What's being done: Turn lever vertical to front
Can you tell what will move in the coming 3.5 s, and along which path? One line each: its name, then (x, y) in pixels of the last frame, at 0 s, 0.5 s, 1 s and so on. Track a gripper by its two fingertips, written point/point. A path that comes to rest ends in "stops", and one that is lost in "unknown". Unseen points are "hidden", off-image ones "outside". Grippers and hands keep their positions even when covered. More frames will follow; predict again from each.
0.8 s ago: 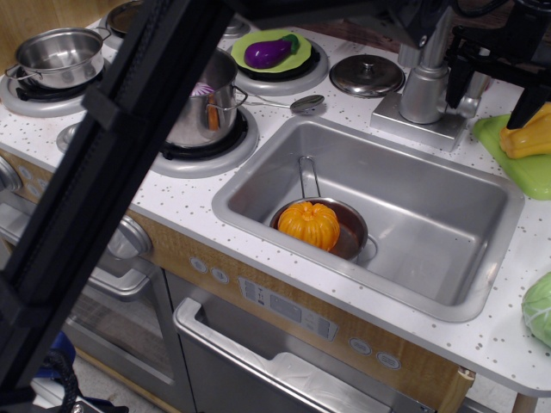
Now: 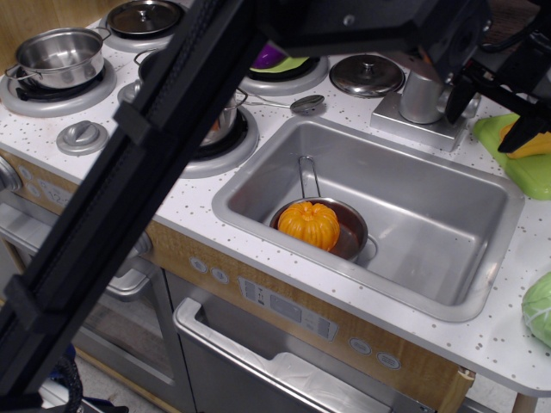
silver faucet lever: (475, 83) (475, 83) (475, 83) (475, 83) (475, 84) (473, 87) (467, 97) (465, 105)
black robot gripper: (451, 122)/(503, 151) (459, 99)/(509, 128) (460, 79)/(506, 106) (454, 66)/(494, 89) (462, 61)/(498, 81) (470, 62)/(497, 75) (457, 88)/(485, 97) (455, 103)/(481, 110)

